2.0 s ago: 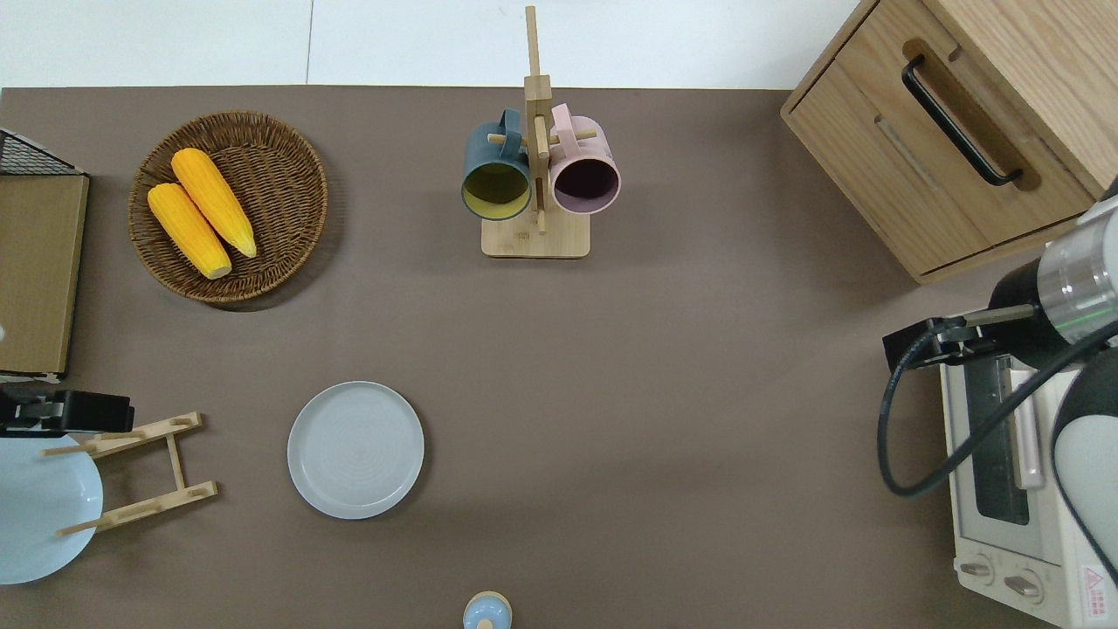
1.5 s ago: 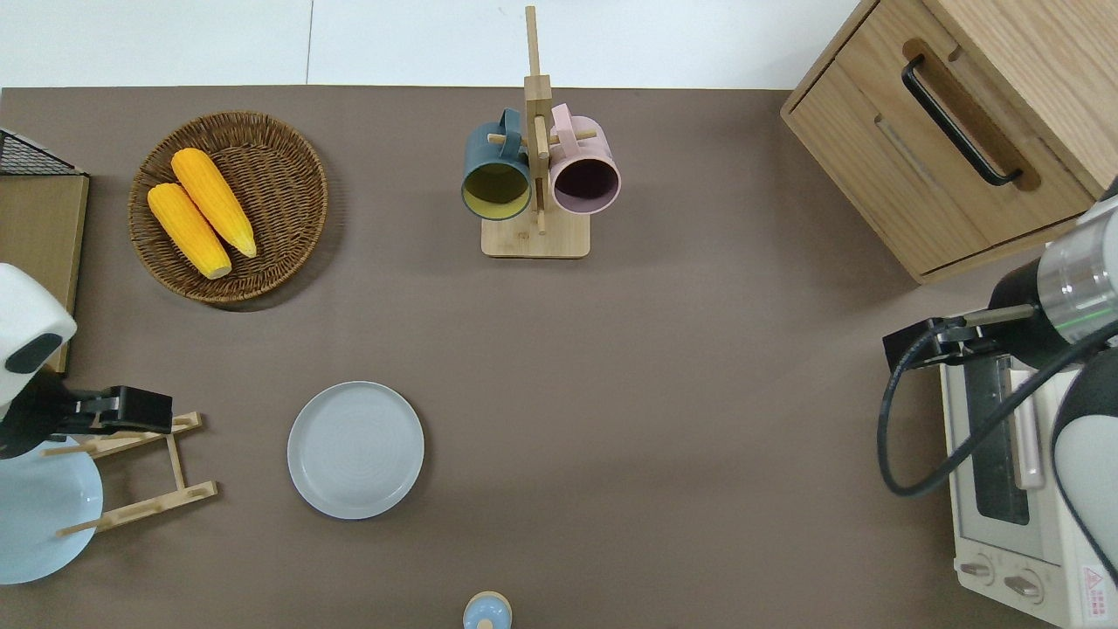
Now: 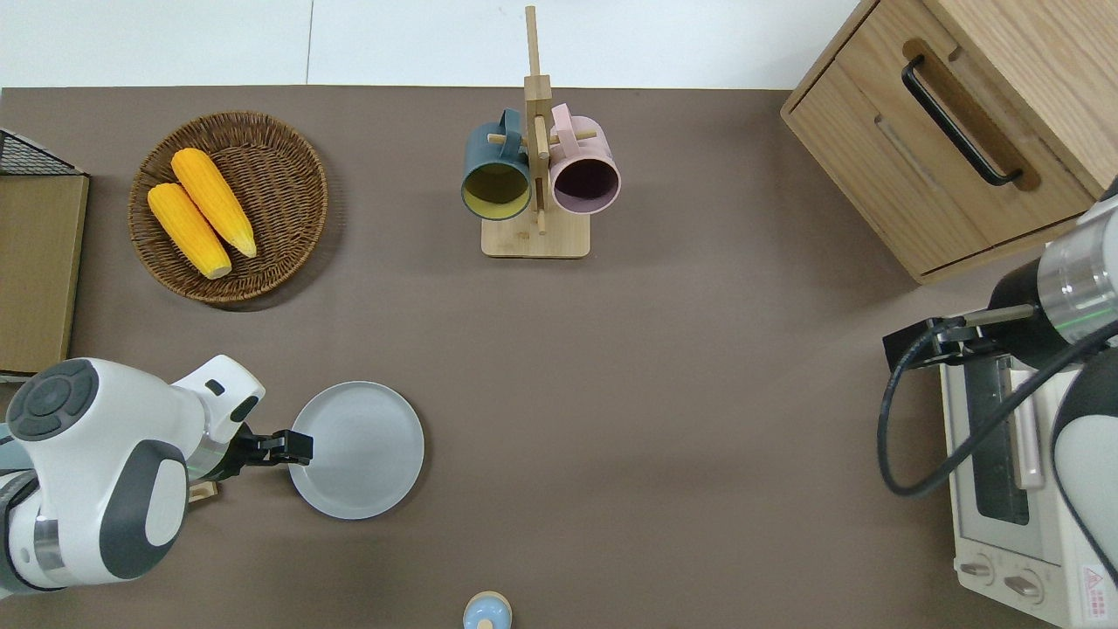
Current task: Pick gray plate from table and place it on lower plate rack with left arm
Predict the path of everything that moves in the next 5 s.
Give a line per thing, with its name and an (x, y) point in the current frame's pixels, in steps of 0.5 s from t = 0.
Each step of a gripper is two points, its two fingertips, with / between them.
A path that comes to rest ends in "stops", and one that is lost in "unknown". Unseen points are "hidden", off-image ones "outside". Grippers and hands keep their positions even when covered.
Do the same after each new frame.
gray plate: (356, 449) (356, 449) (356, 449) (359, 443) (351, 436) (317, 425) (245, 428) (145, 451) (106, 461) (108, 469) (110, 478)
robot's left gripper: (306, 459)/(241, 468) (322, 448)/(265, 462) (316, 451)/(282, 460) (302, 455)/(297, 456) (293, 451)/(291, 452) (254, 442)/(252, 443) (170, 445)/(167, 446) (42, 473)/(39, 474) (2, 476)/outside (20, 491)/(16, 492) (40, 486)/(36, 487)

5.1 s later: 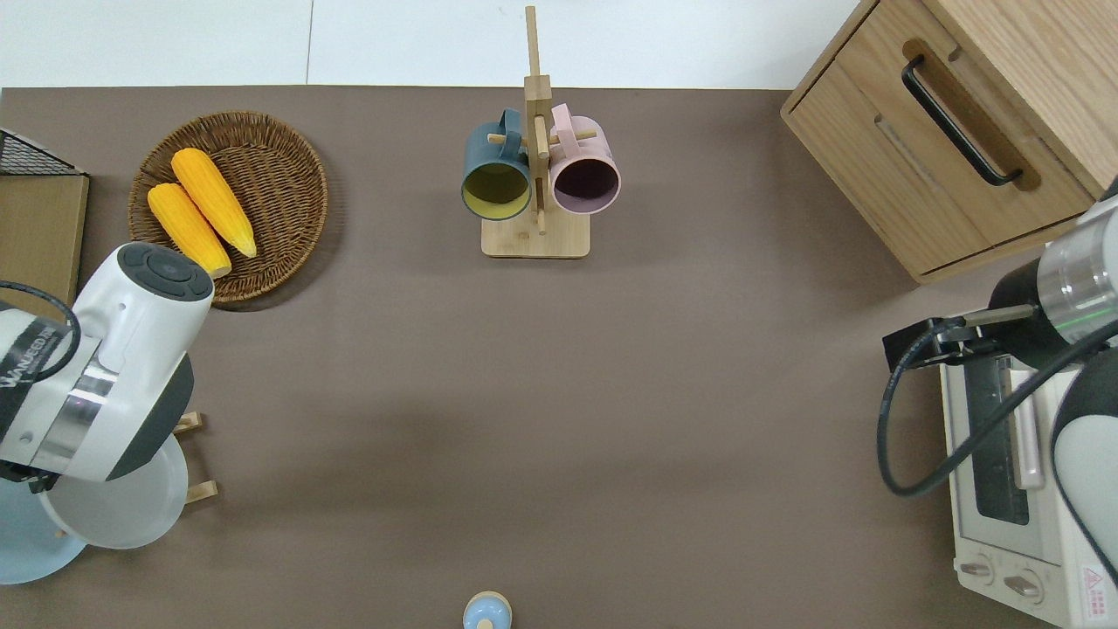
robot's left gripper: (41, 485)/(37, 486) (47, 479)/(43, 479) (54, 471)/(50, 472) (32, 471)/(28, 472) (39, 471)/(35, 472) (71, 473)/(66, 473) (138, 465)/(62, 480) (201, 413)/(108, 447) (206, 394)/(107, 442) (153, 421)/(51, 436) (159, 408)/(59, 413)

